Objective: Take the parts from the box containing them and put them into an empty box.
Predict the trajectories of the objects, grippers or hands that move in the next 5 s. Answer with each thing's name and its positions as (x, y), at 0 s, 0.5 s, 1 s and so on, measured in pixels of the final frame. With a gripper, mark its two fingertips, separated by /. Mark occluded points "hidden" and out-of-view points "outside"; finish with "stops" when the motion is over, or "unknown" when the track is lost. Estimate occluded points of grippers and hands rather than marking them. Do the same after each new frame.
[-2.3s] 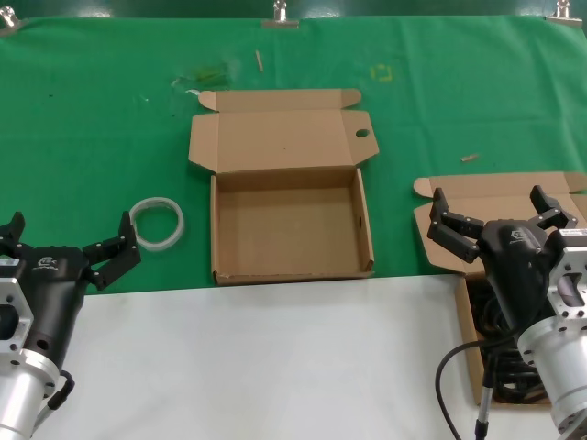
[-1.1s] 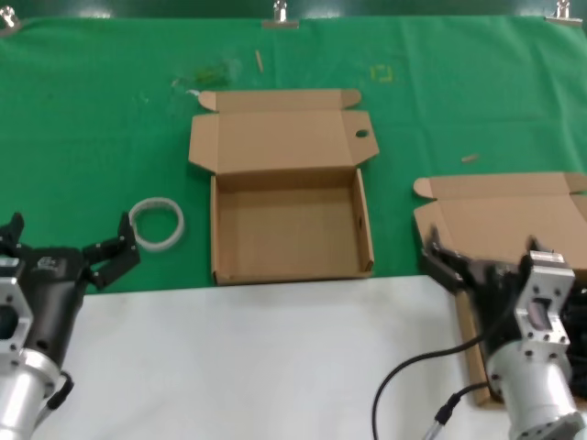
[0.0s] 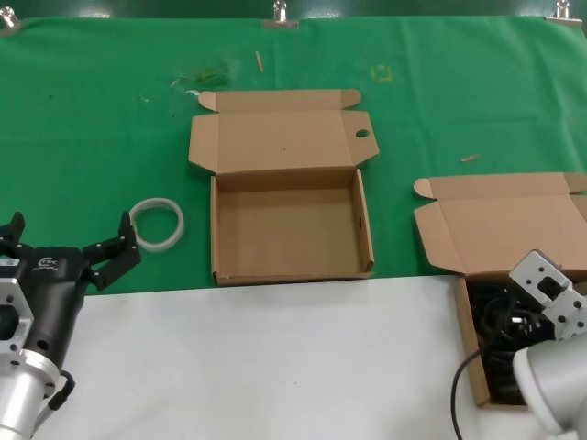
bundled black power cord: (552, 324) (552, 324) (552, 324) (552, 324) (552, 324) (552, 324) (551, 323) (552, 305) (534, 276) (438, 223) (314, 174)
robot's right gripper: (551, 322)/outside outside outside outside (582, 337)/outside (578, 335)/outside (577, 328)/outside (575, 316)/outside (565, 297)/(572, 288) (495, 231)/(501, 224) (302, 175)/(308, 168)

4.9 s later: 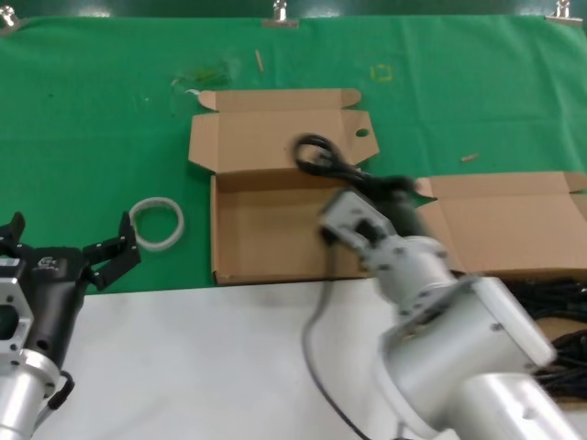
bundled black power cord: (361, 181) (227, 172) (246, 200) (303, 209) (361, 218) (380, 221) (379, 221) stops
robot's right gripper: (351, 185)/(357, 179) (174, 183)/(181, 176) (241, 210)/(247, 203) (281, 216)/(287, 209) (369, 229)/(375, 222) (371, 227)/(377, 221) (387, 231)/(392, 224) (388, 233)/(396, 223) (383, 241)/(403, 217) (375, 254)/(413, 208) (370, 264)/(422, 202)

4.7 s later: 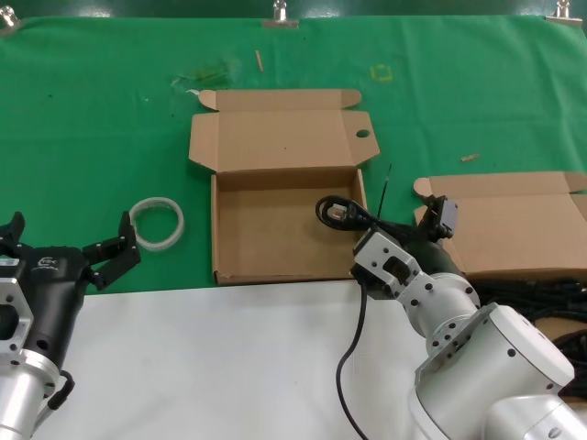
robot's right gripper: (372, 259)/(418, 205) (369, 265)/(423, 202) (369, 266)/(424, 201) (378, 244)/(446, 188) (398, 213)/(482, 173) (418, 193)/(512, 167) (436, 184)/(534, 170) (450, 190)/(547, 184) (452, 193)/(548, 189) stops

